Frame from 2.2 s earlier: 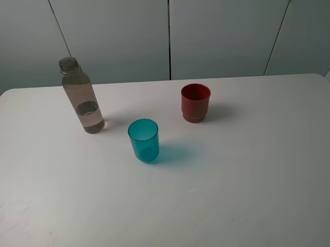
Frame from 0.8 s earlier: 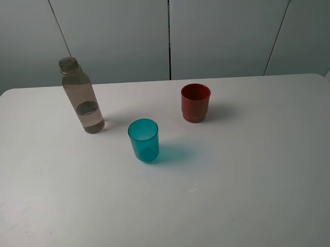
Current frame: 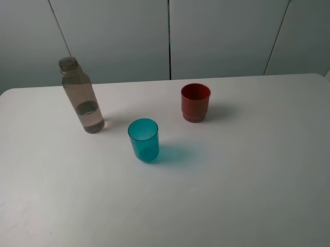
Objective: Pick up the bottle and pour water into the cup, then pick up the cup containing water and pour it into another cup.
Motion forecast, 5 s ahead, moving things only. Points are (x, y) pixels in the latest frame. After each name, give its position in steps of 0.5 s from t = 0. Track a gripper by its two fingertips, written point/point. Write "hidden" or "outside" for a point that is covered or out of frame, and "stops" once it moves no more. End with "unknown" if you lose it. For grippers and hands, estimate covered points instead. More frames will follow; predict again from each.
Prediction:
black robot gripper: outside (65, 81)/(25, 77) (66, 92)/(29, 89) (68, 104)/(32, 102) (73, 108)/(38, 107) (80, 105)/(46, 104) (88, 102)/(53, 101) (95, 99)/(62, 97) (102, 97)/(70, 95) (103, 95)/(74, 94) (103, 92)/(75, 91)

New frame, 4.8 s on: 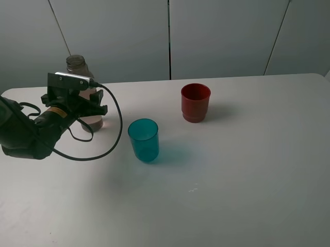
smoky transparent bottle: (85, 95) (85, 95) (94, 95) (100, 94) (100, 96) (97, 99) (98, 97) (100, 95) (102, 94) (102, 94) (104, 91)
black robot gripper: (103, 92)/(75, 91) (103, 92)/(75, 91) (112, 96)/(85, 88) (118, 102)/(94, 85) (117, 110)/(99, 85) (111, 118)/(103, 88) (112, 115)/(107, 85) (112, 111)/(112, 83) (112, 110)/(116, 83) (111, 109)/(117, 83) (110, 108)/(119, 81)

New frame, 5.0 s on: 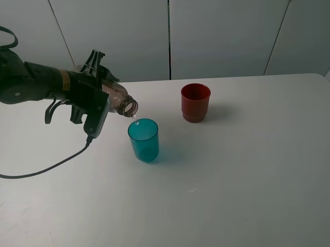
smoky transparent bottle: (104, 91) (104, 92) (104, 92) (106, 92) (106, 92) (108, 84) (109, 83) (111, 85) (113, 81) (114, 79) (117, 77)
black robot gripper: (110, 108)/(119, 81) (110, 108)/(120, 81) (110, 108)/(121, 81) (112, 107)/(123, 82) (112, 107)/(124, 83) (113, 99)/(126, 75) (114, 97)/(127, 74) (113, 98)/(129, 77) (115, 94)/(132, 73) (115, 91)/(134, 72) (116, 87)/(136, 69)

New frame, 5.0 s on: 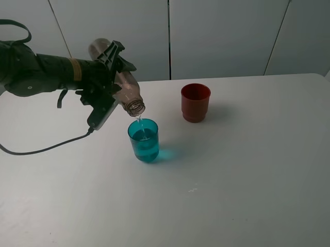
smoky transparent bottle: (117, 77) (118, 75) (118, 75) (117, 77) (122, 79) (128, 64) (120, 67) (110, 83) (108, 83) (109, 85) (112, 86)
black robot gripper: (116, 87)/(136, 69) (117, 85)/(138, 68) (117, 85)/(138, 68) (116, 88)/(136, 70) (131, 93)/(137, 65) (147, 77)/(125, 56) (139, 73)/(113, 63) (128, 83)/(103, 79) (125, 82)/(100, 79) (126, 85)/(101, 81) (129, 86)/(103, 81)

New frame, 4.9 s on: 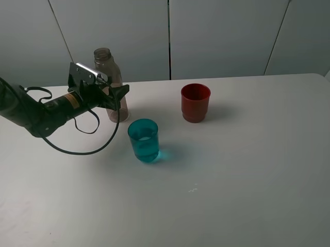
black robot gripper: (129, 86)/(103, 81) (130, 85)/(101, 79) (129, 71)/(99, 64) (118, 35)/(86, 27) outside outside outside outside (106, 159)/(89, 118) (118, 170)/(102, 131) (119, 162)/(106, 131)

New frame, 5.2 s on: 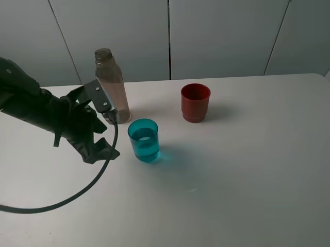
teal transparent cup: (144, 140) (144, 140) (144, 140) (144, 140) (144, 140) (144, 140) (145, 139) (146, 137) (147, 136) (148, 135) (149, 133)
black robot gripper: (120, 153)/(107, 128) (132, 102)/(98, 78) (120, 133)/(96, 108) (126, 127)/(103, 108) (131, 140)/(116, 113) (132, 151)/(123, 121) (137, 150)/(130, 122) (144, 150)/(140, 122) (154, 150)/(149, 122) (161, 150)/(156, 123) (161, 148)/(158, 125)

